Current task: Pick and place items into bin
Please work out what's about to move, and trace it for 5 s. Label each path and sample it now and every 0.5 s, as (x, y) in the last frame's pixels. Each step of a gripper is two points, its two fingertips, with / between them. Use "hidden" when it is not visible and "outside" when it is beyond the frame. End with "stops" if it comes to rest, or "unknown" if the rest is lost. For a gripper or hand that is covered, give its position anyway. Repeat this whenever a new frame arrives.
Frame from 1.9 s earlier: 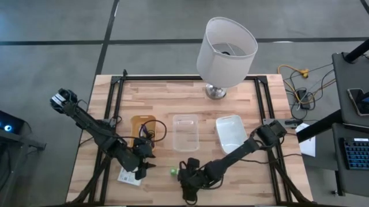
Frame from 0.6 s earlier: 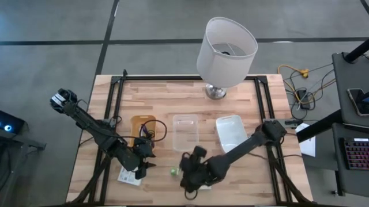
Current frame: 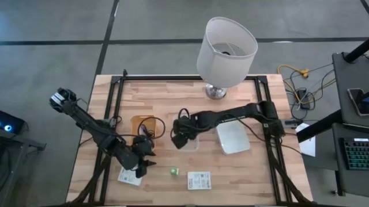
green cube: (174, 171) (174, 171) hidden hidden hidden hidden hidden hidden (179, 124) stops
robot's left gripper: (155, 156)/(156, 163) (154, 154)/(155, 161) (154, 154)/(155, 161) (154, 154)/(155, 161) (154, 154)/(155, 161) (154, 154)/(155, 161) (154, 154)/(155, 161) (153, 156)/(153, 163) (171, 174)/(169, 182) (194, 174)/(194, 181) (197, 174)/(197, 174)
robot's right gripper: (181, 141)/(187, 137) (178, 153)/(182, 141) (175, 180)/(176, 167) (173, 177)/(175, 166) (174, 175)/(175, 169) (176, 162)/(177, 157) (184, 130)/(186, 125) (189, 155)/(189, 142) (211, 187)/(213, 176) (209, 198)/(211, 193) (208, 205)/(208, 205)

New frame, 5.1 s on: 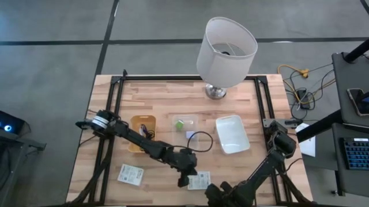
green cube: (179, 124) (179, 122) (179, 122) (179, 122) (179, 122) (179, 121) (180, 118) stops
robot's left gripper: (197, 173)/(197, 173) (193, 173)/(193, 173) (189, 174)/(189, 175) (185, 175)/(185, 175) (185, 175)/(185, 175) (191, 172)/(191, 172) (192, 164)/(192, 164) (192, 169)/(192, 169) (194, 176)/(194, 176) (191, 171)/(192, 171) (193, 177)/(193, 177)
robot's right gripper: (208, 203)/(208, 203) (211, 200)/(212, 198) (212, 194)/(214, 190) (215, 191)/(217, 186) (205, 194)/(206, 185) (204, 188)/(205, 178) (203, 194)/(203, 182) (202, 193)/(202, 183) (204, 188)/(204, 178) stops

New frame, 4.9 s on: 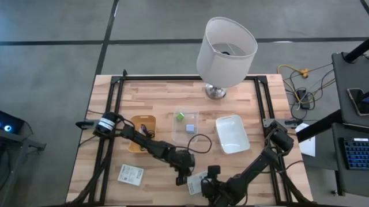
flat white product box: (199, 182) (204, 185) (186, 181) (181, 179) (181, 179) (184, 179) (186, 179) (186, 178) (187, 178) stops
robot's left gripper: (192, 175)/(192, 176) (198, 180)/(198, 181) (205, 182)/(205, 182) (183, 176)/(183, 177) (169, 178)/(169, 178) (173, 179)/(173, 179) (175, 177)/(175, 177) (177, 176)/(177, 176) (176, 176)/(176, 176) (176, 176)/(176, 176) (179, 178)/(179, 178)
robot's right gripper: (204, 188)/(204, 177) (204, 186)/(204, 175) (202, 182)/(203, 171) (202, 183)/(205, 173) (190, 185)/(192, 175) (187, 181)/(191, 173) (190, 177)/(192, 174) (192, 177)/(194, 175) (194, 177)/(195, 174) (195, 177)/(197, 175) (198, 177)/(199, 175)

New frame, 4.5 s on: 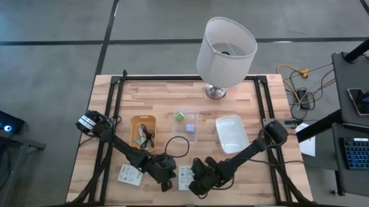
flat white product box: (187, 178) (189, 178) (191, 178) (193, 178) (196, 179) (198, 180) (199, 181) (199, 181) (199, 181) (197, 180) (196, 181)
robot's left gripper: (176, 176)/(176, 176) (179, 178)/(179, 178) (186, 174)/(186, 174) (188, 174)/(188, 174) (190, 173)/(190, 173) (193, 173)/(193, 173) (190, 174)/(190, 174) (189, 179)/(189, 179) (192, 181)/(192, 181) stops
robot's right gripper: (195, 177)/(197, 175) (198, 177)/(199, 175) (198, 177)/(199, 175) (203, 173)/(204, 171) (198, 181)/(200, 172) (202, 183)/(201, 173) (210, 186)/(210, 177) (211, 195)/(212, 187) (207, 194)/(208, 186) (208, 192)/(210, 184) (201, 186)/(206, 182)

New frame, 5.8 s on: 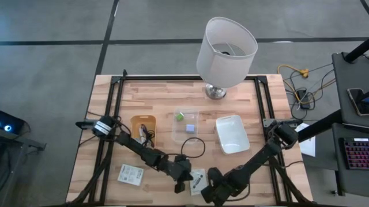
flat white product box: (198, 182) (195, 182) (190, 181) (188, 181) (188, 181) (188, 179) (187, 171) (189, 172) (228, 146) (232, 135) (230, 138)
robot's left gripper: (193, 179)/(193, 179) (187, 180)/(187, 180) (182, 182)/(182, 182) (179, 178)/(179, 178) (180, 179)/(180, 179) (181, 178)/(181, 178) (184, 177)/(184, 177) (184, 177)/(184, 177) (186, 170)/(186, 170) (186, 166)/(186, 167) (182, 161)/(183, 166)
robot's right gripper: (208, 191)/(214, 187) (205, 189)/(210, 185) (195, 186)/(200, 183) (192, 181)/(197, 177) (190, 182)/(195, 178) (183, 182)/(188, 178) (183, 177)/(188, 173) (192, 178)/(193, 177) (226, 155)/(228, 155) (231, 136)/(233, 135) (229, 136)/(235, 135)

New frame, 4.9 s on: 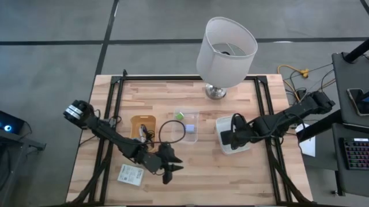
flat white product box: (130, 175) (130, 175) (130, 175) (137, 175) (144, 175) (172, 175) (173, 175) (173, 174) (173, 174) (172, 174) (166, 171)
robot's left gripper: (183, 162)/(183, 166) (181, 161)/(182, 166) (145, 168)/(144, 173) (116, 171)/(117, 172) (117, 177)/(117, 177) (155, 174)/(155, 174) (160, 171)/(160, 175) (169, 164)/(170, 167) (169, 166)/(169, 169) (172, 163)/(172, 166) (164, 160)/(165, 163)
robot's right gripper: (228, 137)/(233, 136) (227, 136)/(232, 135) (205, 163)/(209, 157) (191, 178)/(194, 170) (190, 178)/(193, 171) (195, 177)/(198, 171) (197, 187)/(198, 177) (187, 186)/(185, 177) (182, 188)/(180, 179) (182, 184)/(180, 175) (186, 176)/(184, 168)

